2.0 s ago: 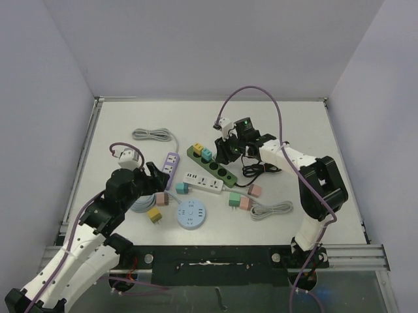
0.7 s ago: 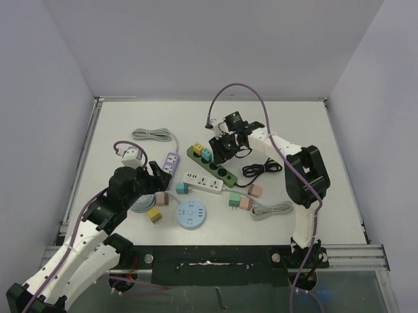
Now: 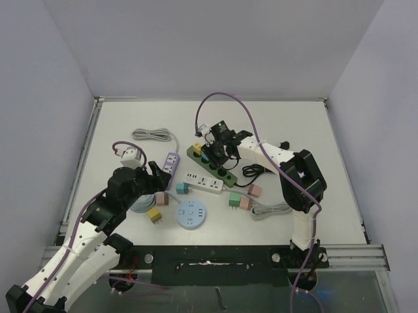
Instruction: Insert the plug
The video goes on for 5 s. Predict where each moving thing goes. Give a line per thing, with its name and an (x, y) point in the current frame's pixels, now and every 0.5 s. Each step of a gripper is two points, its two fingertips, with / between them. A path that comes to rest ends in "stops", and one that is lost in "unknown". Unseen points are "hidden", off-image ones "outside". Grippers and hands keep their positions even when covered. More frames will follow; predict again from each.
robot's left gripper: (155, 177)/(170, 175) (155, 177)/(169, 175) (155, 177)/(169, 175) (155, 177)/(169, 175) (155, 176)/(169, 175) (155, 176)/(169, 175) (155, 177)/(169, 175) (159, 179)/(173, 177) (165, 179)/(178, 178) stops
robot's right gripper: (213, 165)/(216, 162) (212, 167)/(216, 165) (212, 165)/(216, 161) (212, 165)/(218, 161) (215, 165)/(219, 162) (214, 167)/(217, 164) (210, 165)/(219, 160) (218, 170)/(232, 164) (227, 195)/(239, 193) (228, 196)/(241, 196) (221, 199)/(231, 198)

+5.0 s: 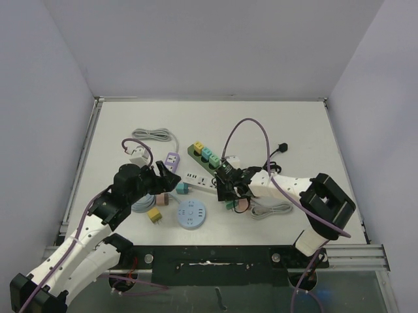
green plug: (230, 203) (231, 203) (218, 184) (212, 177) (209, 173) (209, 178) (213, 189) (216, 198) (216, 200) (219, 187) (226, 166)
robot's left gripper: (167, 179)/(180, 178) (167, 179)/(180, 178) (177, 180)/(188, 179) (201, 178)/(211, 180) (206, 176)/(212, 176) (208, 175)/(211, 176) (212, 188)/(214, 190) (215, 199)/(216, 203) (216, 200)/(217, 204) (209, 187)/(215, 196) (157, 173)/(171, 173)
robot's right gripper: (220, 198)/(231, 198) (221, 199)/(230, 198) (211, 176)/(220, 177) (208, 167)/(215, 170) (204, 166)/(210, 169) (201, 166)/(211, 170) (216, 183)/(220, 173) (222, 204)/(220, 191) (217, 206)/(216, 201) (216, 197)/(216, 193) (226, 170)/(229, 168)

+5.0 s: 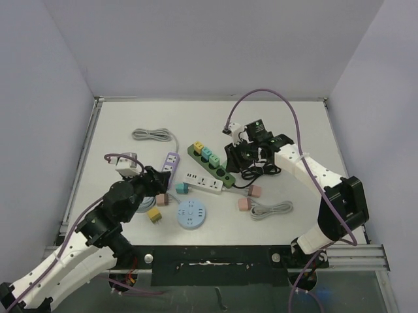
robot's left gripper: (155, 173)/(169, 172) (143, 183)/(156, 181) (145, 184)/(158, 183) (144, 184)/(158, 183) (144, 184)/(157, 183) (144, 184)/(157, 183) (144, 184)/(157, 183) (144, 184)/(157, 183) (145, 184)/(159, 183) (153, 184)/(167, 184) (163, 184)/(177, 183)
robot's right gripper: (227, 170)/(230, 168) (226, 170)/(230, 167) (224, 170)/(228, 168) (222, 171)/(226, 168) (222, 171)/(226, 168) (221, 173)/(225, 170) (220, 176)/(224, 173) (219, 177)/(224, 175) (219, 177)/(228, 173) (236, 183)/(250, 182) (243, 189)/(258, 191)

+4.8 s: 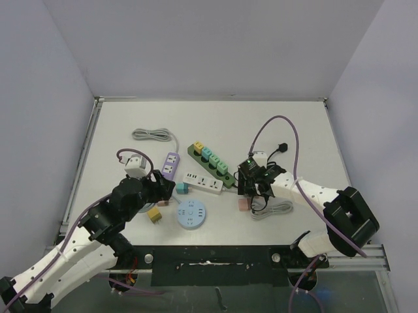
robot's left gripper: (160, 184)/(174, 183) (164, 183)/(178, 183) (166, 184)/(179, 183) (180, 183)/(192, 181) (189, 176)/(197, 171) (196, 185)/(200, 181) (196, 183)/(198, 182) (202, 176)/(204, 177) (204, 181)/(204, 184) (203, 182)/(204, 184) (176, 169)/(185, 170)
robot's right gripper: (243, 191)/(257, 192) (246, 190)/(261, 192) (248, 190)/(259, 192) (226, 182)/(236, 181) (200, 188)/(205, 181) (195, 188)/(200, 181) (194, 188)/(201, 178) (209, 181)/(210, 172) (208, 180)/(207, 175) (204, 185)/(204, 183) (204, 180)/(205, 177)

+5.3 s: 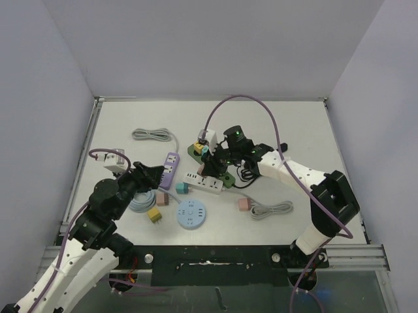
pink plug: (244, 204) (244, 204) (244, 204) (242, 203) (241, 202) (241, 202) (241, 202) (240, 201) (235, 199) (224, 191) (209, 190)
robot's left gripper: (150, 168)/(163, 167) (144, 175)/(157, 174) (143, 176)/(156, 174) (143, 176)/(156, 174) (144, 176)/(158, 174) (151, 176)/(164, 173) (155, 176)/(168, 173) (156, 176)/(168, 173) (159, 177)/(171, 174) (173, 173)/(184, 176) (189, 174)/(196, 185)
robot's right gripper: (202, 173)/(203, 169) (200, 181)/(201, 177) (200, 182)/(201, 178) (196, 179)/(197, 175) (193, 166)/(201, 158) (222, 172)/(237, 170) (233, 187)/(250, 188) (233, 197)/(246, 199) (234, 199)/(244, 200) (219, 186)/(227, 187) (206, 185)/(208, 185)

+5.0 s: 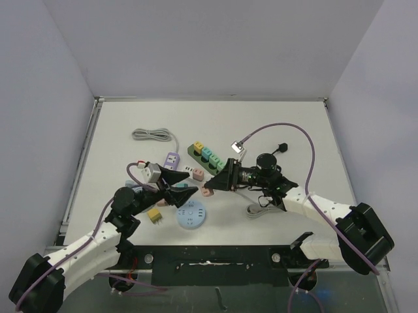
pink plug: (207, 190) (204, 187) (203, 188) (202, 187) (202, 180) (202, 185) hidden (214, 168) (212, 170) (210, 174) (210, 178)
robot's left gripper: (190, 175)/(197, 186) (201, 184)/(205, 200) (202, 180)/(207, 196) (204, 182)/(207, 192) (201, 176)/(206, 184) (203, 182)/(208, 190) (202, 184)/(207, 191) (187, 174)/(199, 181) (151, 171)/(166, 170) (131, 181)/(146, 178) (131, 182)/(147, 179)
robot's right gripper: (205, 185)/(208, 185) (205, 182)/(205, 182) (202, 184)/(202, 184) (201, 183)/(202, 184) (202, 175)/(211, 173) (200, 184)/(209, 181) (199, 187)/(203, 186) (210, 172)/(214, 171) (209, 170)/(212, 166) (208, 175)/(210, 171) (207, 181)/(209, 177)

